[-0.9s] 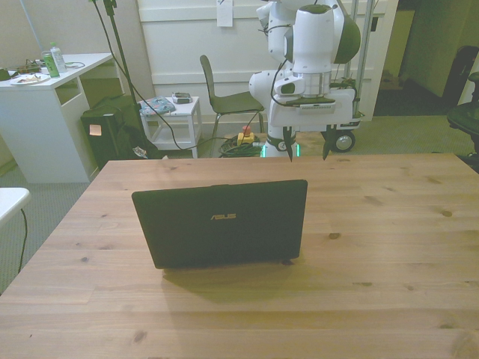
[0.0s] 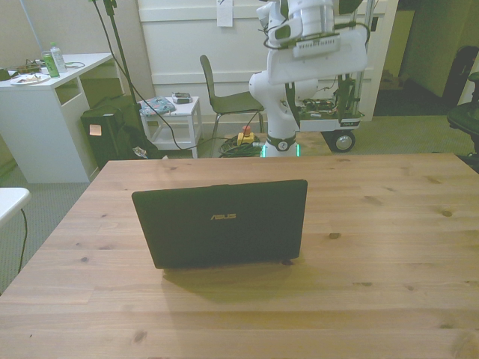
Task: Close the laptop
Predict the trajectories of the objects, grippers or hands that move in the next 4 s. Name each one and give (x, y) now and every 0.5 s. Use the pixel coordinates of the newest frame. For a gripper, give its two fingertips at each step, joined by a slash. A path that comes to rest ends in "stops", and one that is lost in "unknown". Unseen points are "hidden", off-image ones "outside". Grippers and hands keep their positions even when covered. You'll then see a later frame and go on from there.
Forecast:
gripper: (304, 118)/(342, 112) (275, 88)/(319, 78) (278, 103)/(334, 93) (245, 150)/(301, 148) (230, 176)/(277, 178) (231, 187)/(250, 189) (234, 177)/(237, 178) (240, 175)/(240, 175) (246, 196)/(246, 196)

